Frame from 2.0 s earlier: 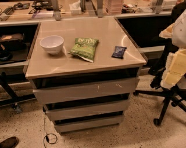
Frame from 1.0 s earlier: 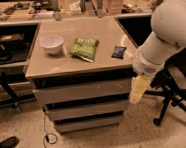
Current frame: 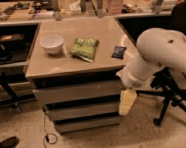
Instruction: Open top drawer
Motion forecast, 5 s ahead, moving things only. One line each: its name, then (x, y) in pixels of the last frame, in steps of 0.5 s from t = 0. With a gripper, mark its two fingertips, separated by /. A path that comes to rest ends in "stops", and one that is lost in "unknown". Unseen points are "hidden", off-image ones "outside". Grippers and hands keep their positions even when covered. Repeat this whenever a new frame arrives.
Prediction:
grey top drawer: (86, 87) (86, 87) (86, 87) (86, 87) (86, 87) (86, 87) (86, 87) (86, 87) (87, 90) (87, 92) (87, 92)
robot gripper with yellow fingers: (116, 74)/(123, 114) (115, 75)/(120, 113) (113, 76)/(117, 112) (111, 76)/(113, 109) (110, 76)/(112, 107) (110, 76)/(113, 106) (111, 77)/(114, 106) (113, 79)/(116, 109) (116, 81)/(120, 113) (120, 86)/(125, 121) (120, 85)/(126, 120)

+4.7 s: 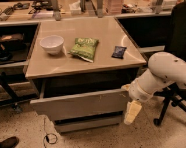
grey top drawer: (87, 92) (87, 92) (87, 92) (87, 93) (87, 94) (88, 95) (88, 95) (88, 96) (88, 99) (89, 102) (89, 104)
robot gripper with yellow fingers: (121, 87)/(127, 123) (118, 83)/(123, 117) (113, 81)/(119, 113) (112, 83)/(117, 113) (115, 87)/(120, 119) (117, 91)/(122, 124) (117, 92)/(123, 127) (118, 94)/(124, 129) (119, 97)/(126, 134) (122, 103)/(132, 143) (124, 108)/(135, 147)

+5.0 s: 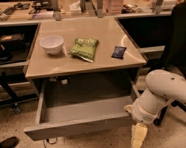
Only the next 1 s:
robot gripper with yellow fingers: (124, 108)/(135, 147) (124, 109)/(136, 147) (126, 112)/(138, 147)

